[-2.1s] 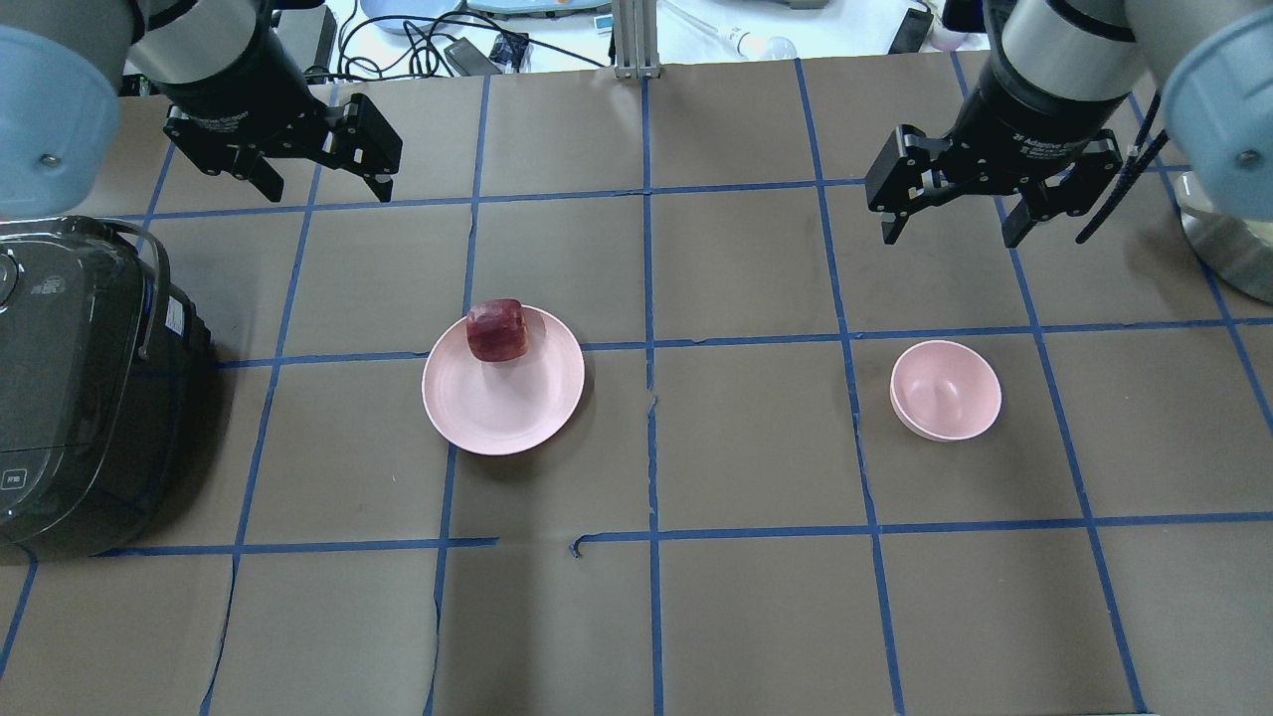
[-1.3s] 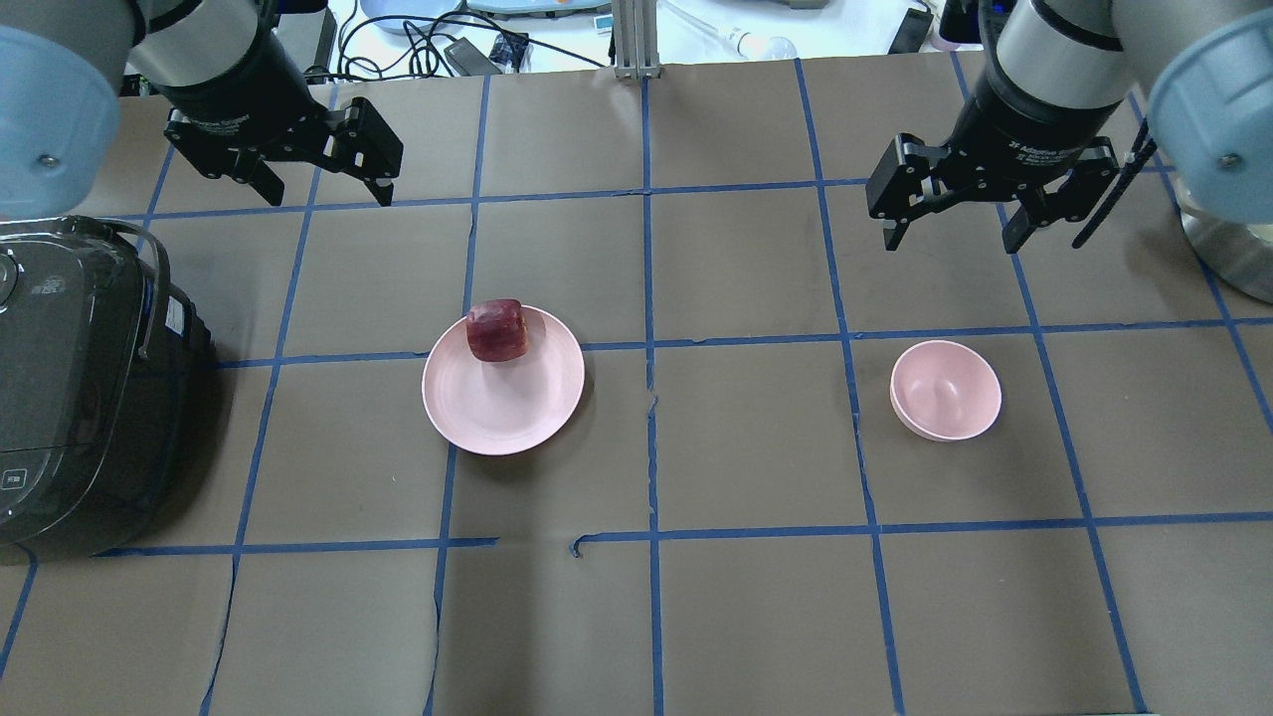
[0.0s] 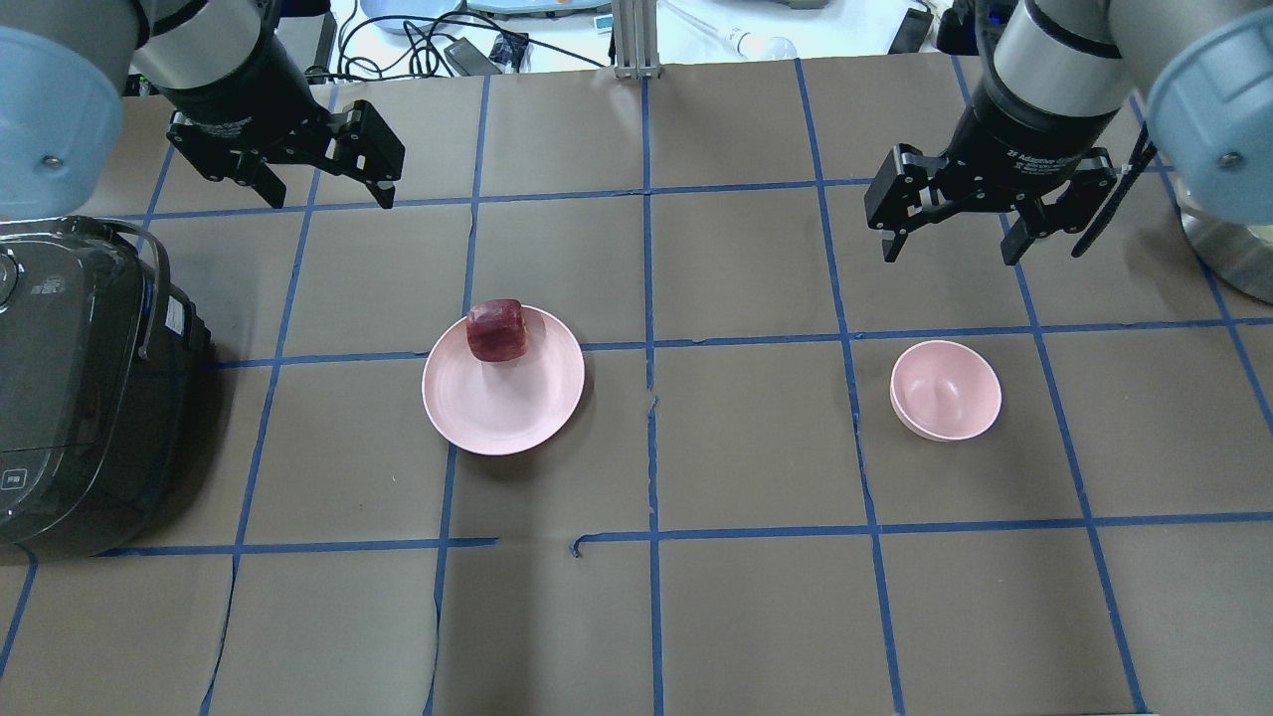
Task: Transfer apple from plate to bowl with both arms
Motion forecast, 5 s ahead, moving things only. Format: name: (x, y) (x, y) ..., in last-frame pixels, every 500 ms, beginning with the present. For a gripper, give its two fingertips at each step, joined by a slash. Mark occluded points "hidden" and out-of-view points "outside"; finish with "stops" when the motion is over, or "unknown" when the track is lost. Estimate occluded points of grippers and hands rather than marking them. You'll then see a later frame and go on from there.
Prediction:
red apple: (497, 330) (497, 330) (497, 330) (497, 330) (497, 330) (497, 330) (497, 330) (498, 330) (501, 330) (490, 318) (478, 305)
small pink bowl: (945, 390) (945, 390) (945, 390) (945, 390) (945, 390) (945, 390) (945, 390) (939, 387) (921, 377) (859, 379) (791, 383)
robot's left gripper: (287, 201)/(387, 200) (282, 202)/(382, 201) (258, 206)/(362, 206) (273, 205)/(374, 203) (348, 241)/(435, 232) (427, 279)/(502, 273) (451, 298)/(521, 293) (460, 314)/(529, 308) (477, 335)/(538, 328) (470, 319)/(522, 314) (451, 304)/(506, 299)
robot's right gripper: (890, 252)/(1000, 256) (888, 249)/(996, 253) (895, 220)/(1001, 223) (958, 214)/(1054, 215) (989, 302)/(1069, 303) (965, 375)/(1035, 368) (960, 388)/(1023, 382) (977, 399)/(996, 399) (967, 390)/(970, 391) (873, 387)/(877, 387) (816, 396)/(820, 396)

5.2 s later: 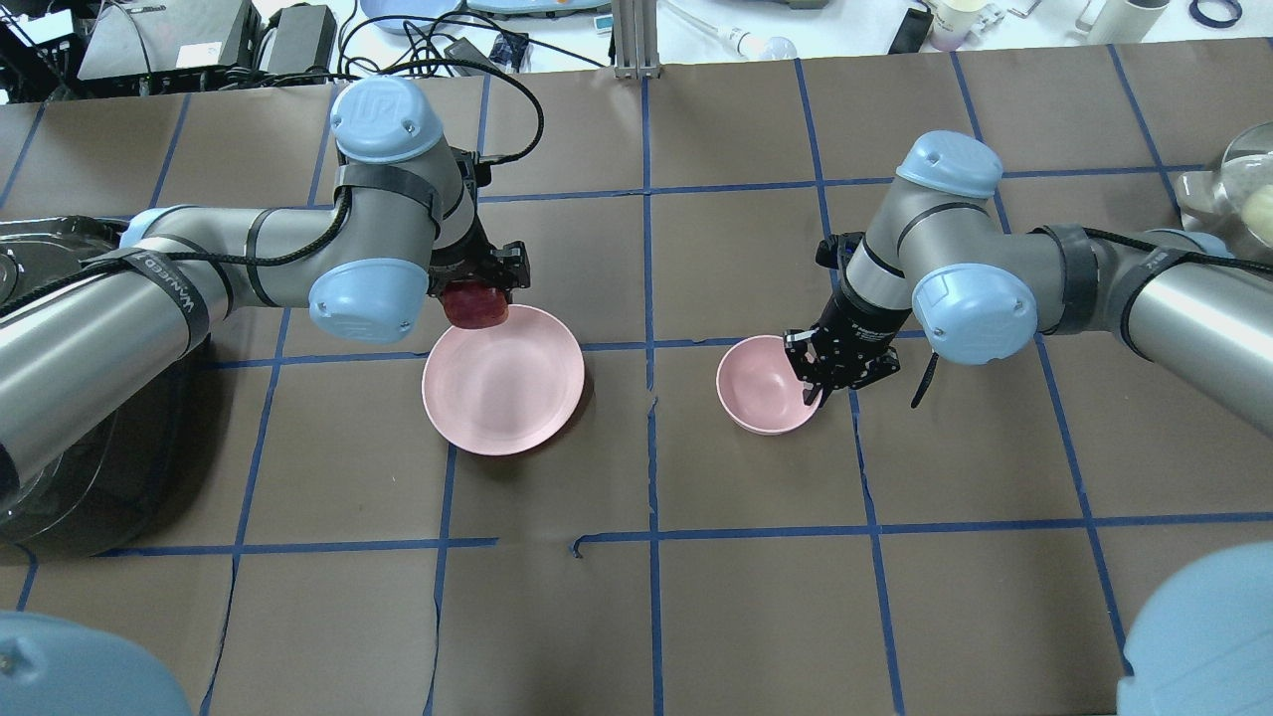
red apple: (473, 300) (491, 299) (577, 323) (673, 357) (715, 361) (757, 366) (792, 371) (780, 379) (774, 386) stops
robot's left gripper: (452, 303)/(507, 298) (464, 298)/(520, 291) (542, 324)/(599, 314) (654, 364)/(712, 351) (724, 387)/(782, 373) (754, 378)/(811, 364) (752, 367)/(810, 355) (739, 375)/(796, 365) (733, 373)/(799, 362) (719, 358)/(794, 346) (613, 297)/(692, 290)
robot's right gripper: (811, 398)/(814, 399) (792, 366)/(849, 379) (841, 286)/(923, 300) (924, 222)/(1015, 235) (969, 209)/(1062, 224) (977, 205)/(1070, 221) (978, 199)/(1071, 215) (978, 191)/(1071, 208) (979, 189)/(1072, 207) (981, 188)/(1074, 205) (995, 184)/(1095, 197)

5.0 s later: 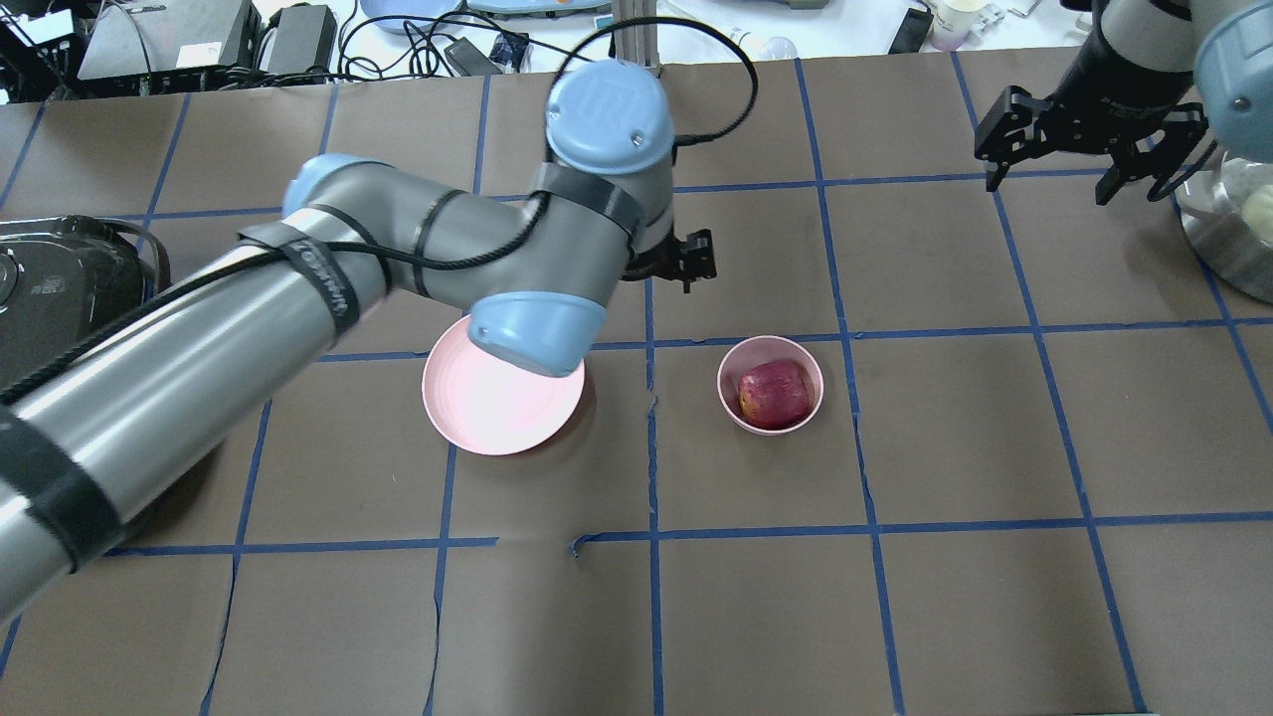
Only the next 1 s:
robot's left gripper: (602, 292)/(682, 284) (405, 236)/(497, 230) (279, 213)/(381, 213)
robot's right gripper: (992, 184)/(1093, 197) (928, 207)/(1036, 212) (897, 232)/(1008, 237)

